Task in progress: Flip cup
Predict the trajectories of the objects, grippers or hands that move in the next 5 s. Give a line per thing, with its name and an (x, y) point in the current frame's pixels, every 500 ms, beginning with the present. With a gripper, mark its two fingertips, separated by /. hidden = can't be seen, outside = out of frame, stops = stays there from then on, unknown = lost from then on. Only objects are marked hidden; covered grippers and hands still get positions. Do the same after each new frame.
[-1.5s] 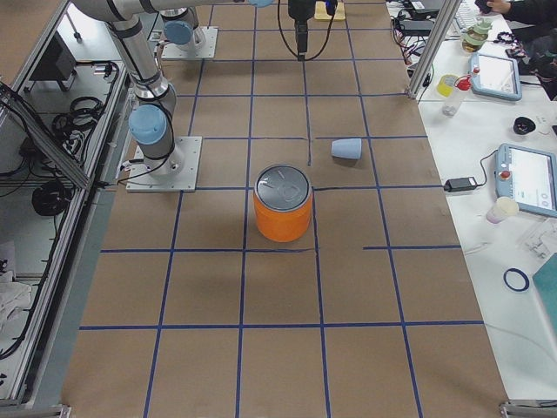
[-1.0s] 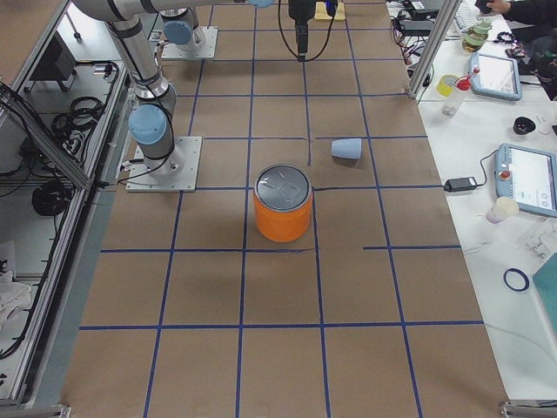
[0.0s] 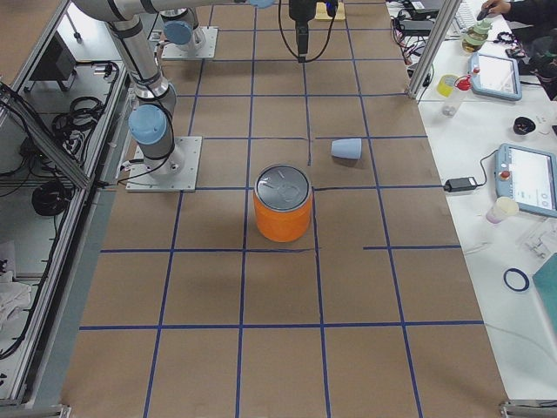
light blue cup: (346, 149) (346, 149) (346, 149) (346, 149) (346, 149) (346, 149) (346, 149) (346, 149) (346, 149) (349, 143) (352, 137)
robot's right gripper: (300, 46)/(302, 62) (300, 45)/(302, 62) (301, 47)/(303, 63) (316, 64)/(317, 80) (335, 93)/(333, 109) (341, 116)/(337, 131) (344, 127)/(340, 143) (345, 135)/(341, 150) (346, 141)/(343, 156) (347, 145)/(344, 160) (350, 141)/(350, 155)

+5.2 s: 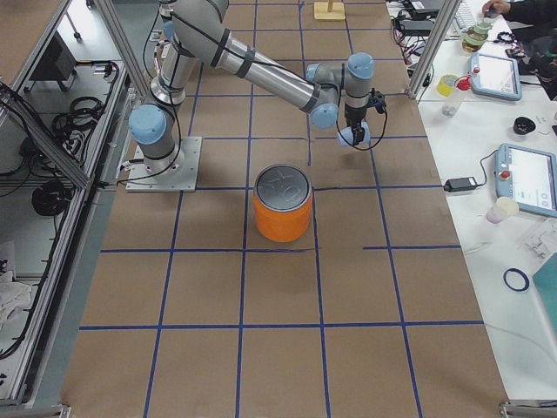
light blue cup: (353, 134) (344, 113) (335, 93) (325, 82) (316, 72) (312, 72) (308, 72) (307, 72) stops
robot's left gripper: outside outside outside outside outside outside outside outside outside outside (300, 13)/(299, 16)
robot's right gripper: (350, 133)/(355, 147) (345, 109)/(356, 120) (330, 90)/(345, 96) (317, 77)/(333, 79) (307, 74)/(323, 72) (302, 74)/(317, 71) (299, 76)/(315, 73) (299, 72)/(318, 68) (302, 64)/(321, 61) (309, 65)/(329, 67) (310, 69)/(325, 80)

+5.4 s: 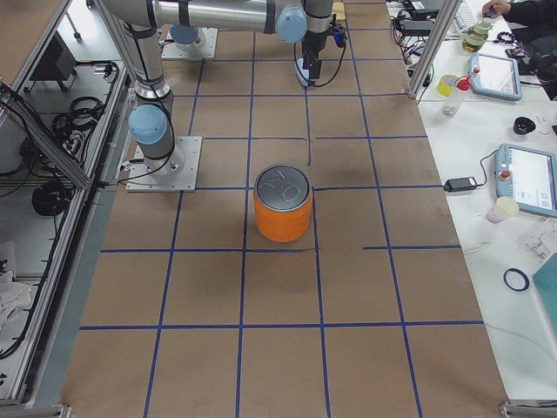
robot's left gripper: (304, 32)/(305, 30) (307, 50)/(309, 46) (304, 56)/(310, 53) (301, 60)/(309, 58) (303, 63)/(311, 59) (305, 68)/(312, 65) (307, 70)/(311, 68) (312, 64)/(312, 63) (318, 52)/(318, 52) (321, 35)/(321, 35) (329, 31)/(329, 31)
robot's right gripper: (306, 70)/(312, 85) (304, 60)/(304, 77) (298, 46)/(296, 62) (290, 60)/(288, 75) (271, 87)/(270, 102) (265, 96)/(264, 111) (258, 103)/(256, 117) (278, 97)/(277, 112) (292, 83)/(290, 98) (290, 71)/(289, 86) (290, 71)/(292, 84)

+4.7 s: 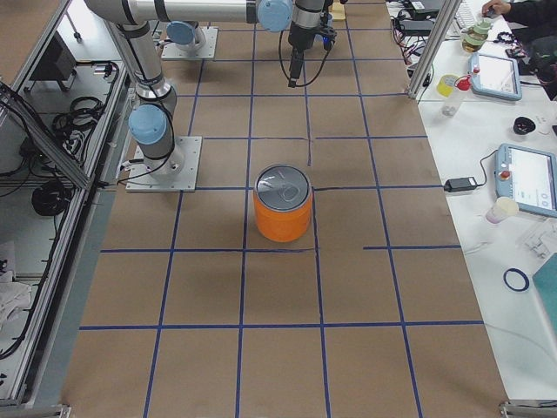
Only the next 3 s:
robot's left gripper: (322, 32)/(322, 32) (332, 32)/(332, 32) (334, 36)/(334, 37) (332, 25)/(332, 34) outside/(315, 7) outside outside
robot's right gripper: (292, 72)/(291, 87) (289, 67)/(291, 81) (285, 55)/(286, 67) (290, 51)/(293, 65) (301, 54)/(302, 72) (302, 57)/(301, 75) (297, 52)/(298, 68)

